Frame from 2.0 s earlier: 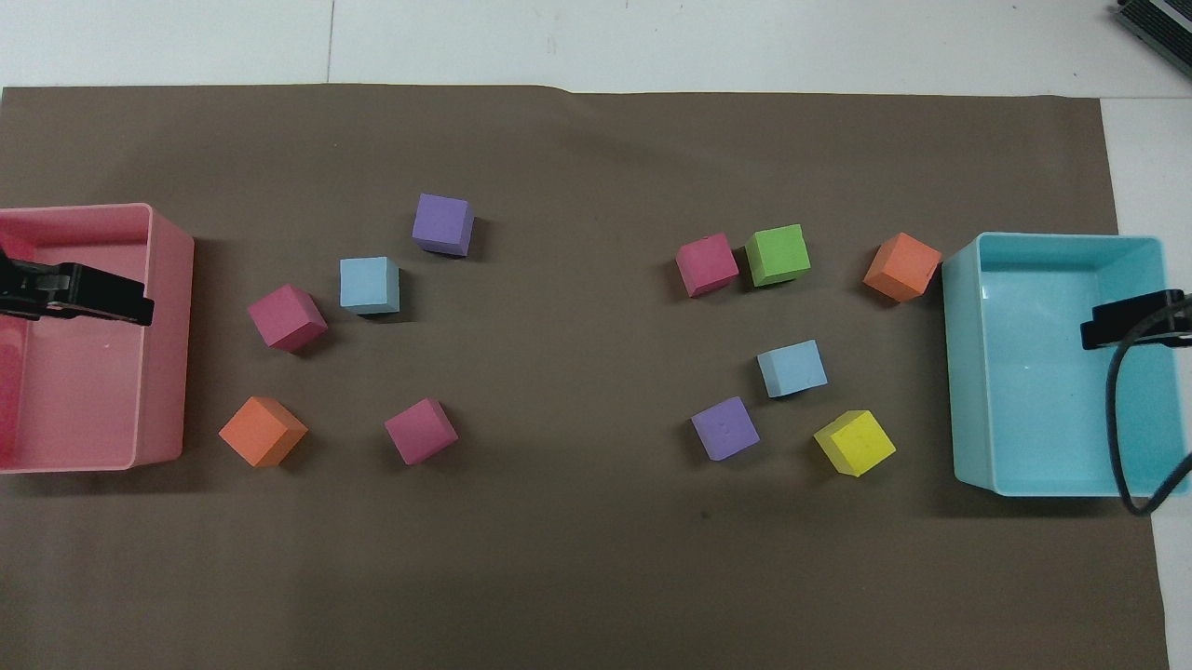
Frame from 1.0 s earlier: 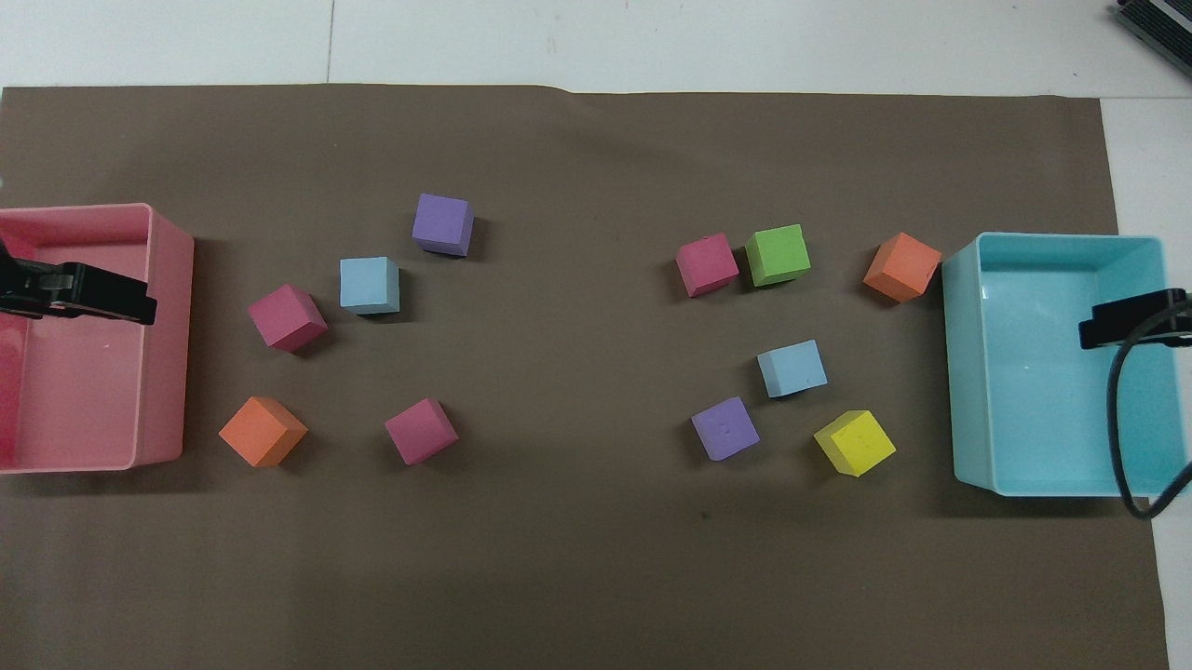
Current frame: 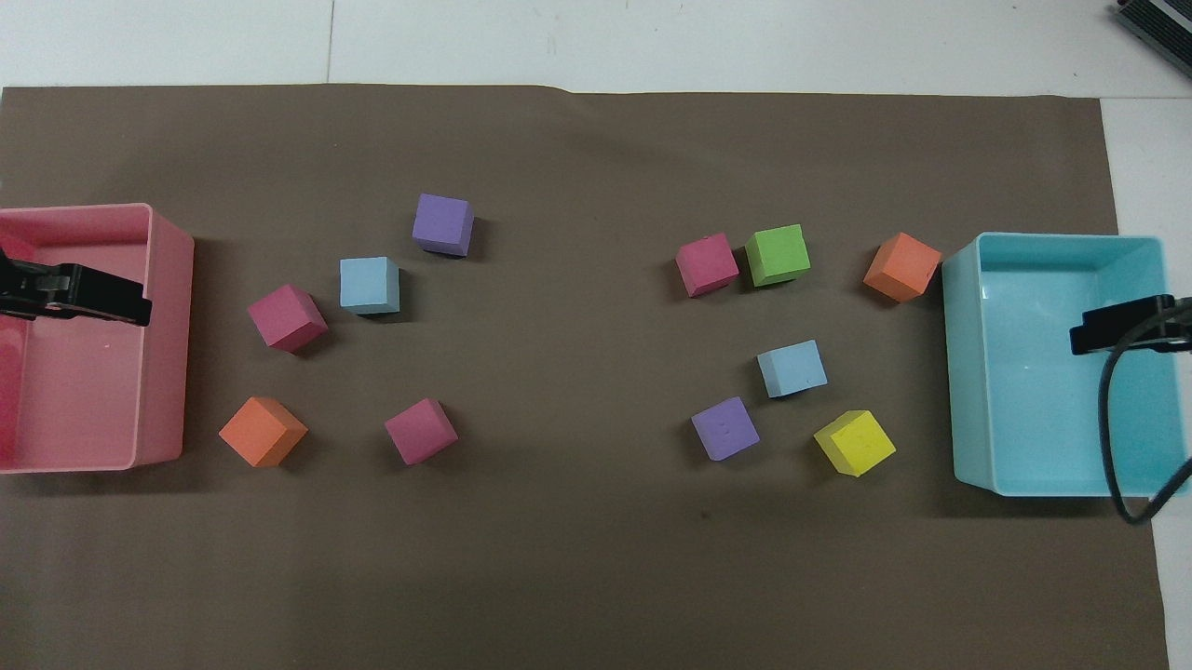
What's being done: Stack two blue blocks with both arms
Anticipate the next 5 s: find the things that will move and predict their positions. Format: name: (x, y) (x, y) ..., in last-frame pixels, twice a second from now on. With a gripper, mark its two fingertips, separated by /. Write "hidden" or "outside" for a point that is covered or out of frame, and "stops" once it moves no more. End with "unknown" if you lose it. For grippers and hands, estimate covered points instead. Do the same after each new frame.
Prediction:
light blue block: (792, 369) (792, 369) (792, 369) (792, 369) (792, 369) (792, 369) (792, 369) (791, 369) (789, 364) (791, 343) (741, 337)
robot's right gripper: outside/(1083, 340) (1096, 327)/(996, 335) (1002, 319)/(914, 330) (898, 325)/(823, 341) (857, 339)/(789, 358) (830, 352)/(770, 373) (816, 361)/(758, 383) (811, 364)/(764, 383) (806, 365)/(768, 379) (823, 346)/(780, 356) (767, 340)/(721, 346)

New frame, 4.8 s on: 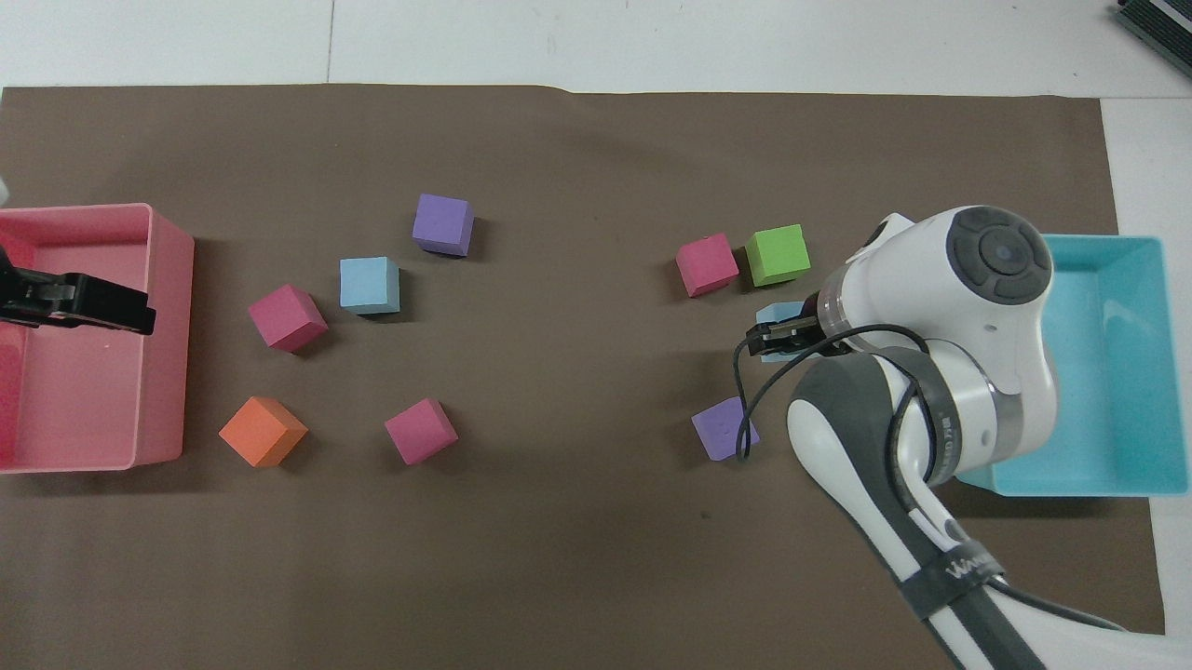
light blue block: (788, 331) (683, 344) hidden hidden hidden hidden hidden (589, 354) stops
robot's left gripper: (135, 318)/(26, 313) (136, 318)/(27, 313) (136, 318)/(27, 313) (136, 318)/(27, 313) (136, 318)/(27, 313) (135, 309)/(26, 304) (134, 301)/(24, 296) (134, 298)/(24, 292) (157, 283)/(52, 276) (247, 267)/(156, 262) (335, 250)/(256, 251)
robot's right gripper: (812, 336)/(766, 343) (705, 349)/(658, 354) (631, 355)/(586, 357) (609, 355)/(565, 359) (608, 356)/(566, 361) (609, 358)/(568, 363) (618, 354)/(559, 361) (631, 333)/(563, 340) (674, 328)/(602, 335) (716, 330)/(663, 337) (666, 349)/(664, 349)

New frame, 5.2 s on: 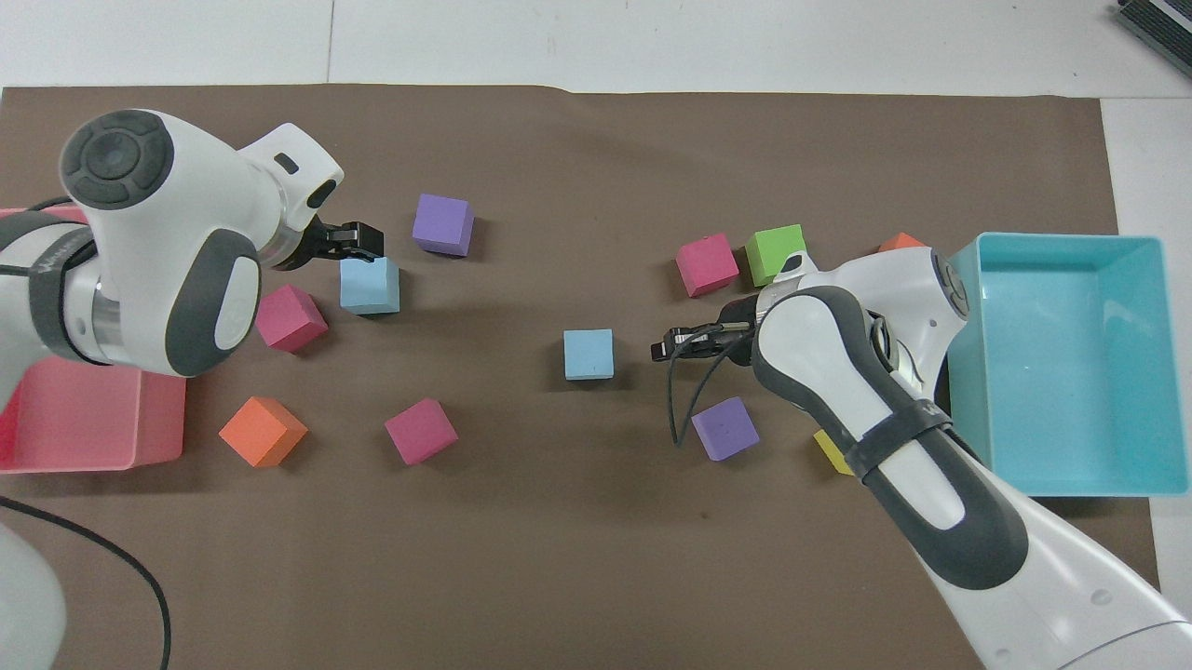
light blue block: (369, 285) (369, 285) (369, 285) (369, 285) (370, 279) (392, 274) (417, 275) hidden hidden hidden hidden
robot's left gripper: (362, 247)/(287, 249) (382, 261)/(313, 264) (392, 275)/(326, 277) (389, 288)/(343, 290) (393, 283)/(353, 284) (383, 273)/(338, 273) (493, 301)/(448, 298) (579, 345)/(534, 342) (599, 350)/(555, 349) (604, 346)/(561, 346) (609, 345)/(566, 346)

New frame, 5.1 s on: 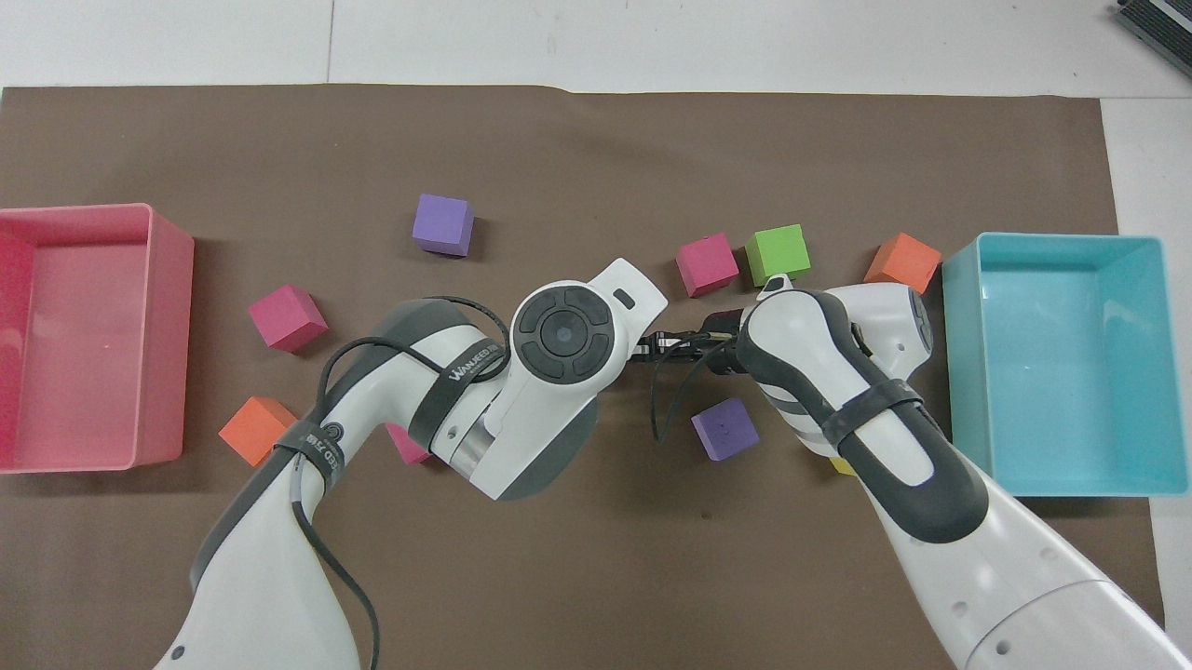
robot's left gripper: (611, 347)/(567, 348) (615, 355)/(572, 357) (613, 357)/(570, 359) (612, 356)/(569, 359) (611, 354)/(567, 357) (610, 353)/(566, 356) (608, 351)/(564, 355) (617, 350)/(554, 355) (619, 341)/(547, 348) (537, 346)/(456, 349) (425, 362)/(341, 362)
robot's right gripper: (633, 352)/(633, 352) (633, 352)/(633, 352) (633, 352)/(633, 352) (633, 352)/(633, 352) (633, 352)/(633, 352) (633, 352)/(633, 352) (633, 352)/(633, 352) (633, 352)/(633, 352) (633, 352)/(633, 352) (639, 337)/(638, 337) (694, 305)/(677, 306)

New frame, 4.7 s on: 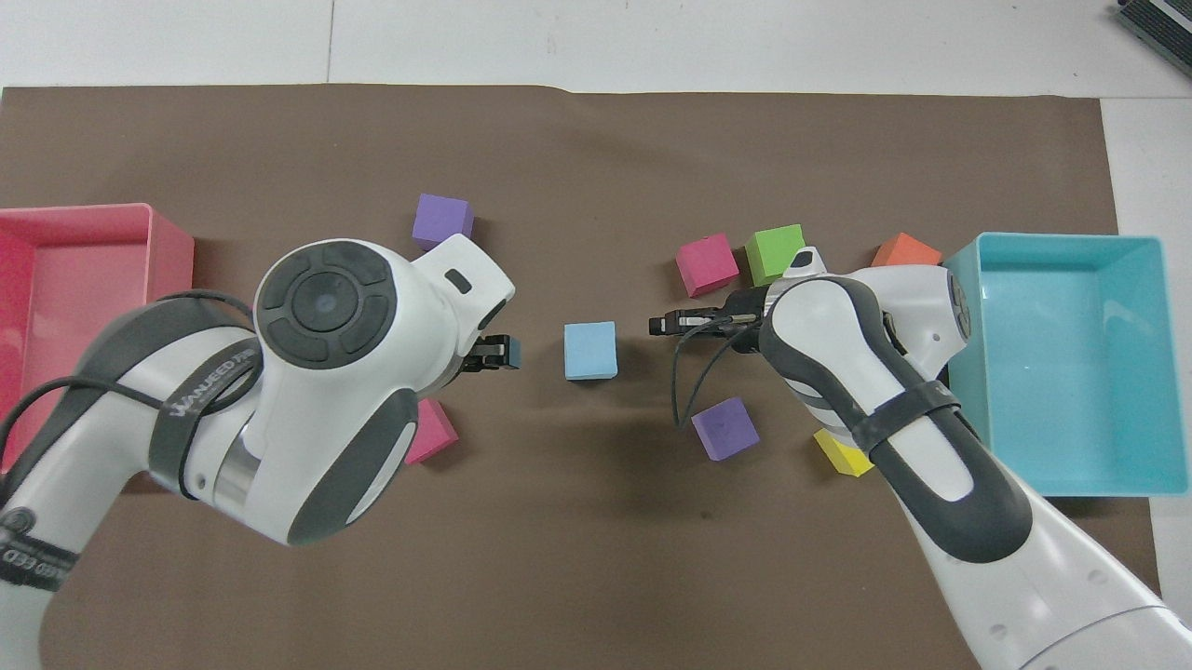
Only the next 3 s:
robot's left gripper: (486, 354)/(403, 355) (374, 346)/(286, 344) (234, 306)/(131, 302) (164, 305)/(56, 300) (156, 297)/(46, 292) stops
robot's right gripper: (654, 325)/(652, 325) (735, 294)/(703, 300) (816, 287)/(755, 306) (887, 268)/(816, 290) (1020, 279)/(937, 285) (1154, 298)/(1055, 293) (1180, 317)/(1073, 314)

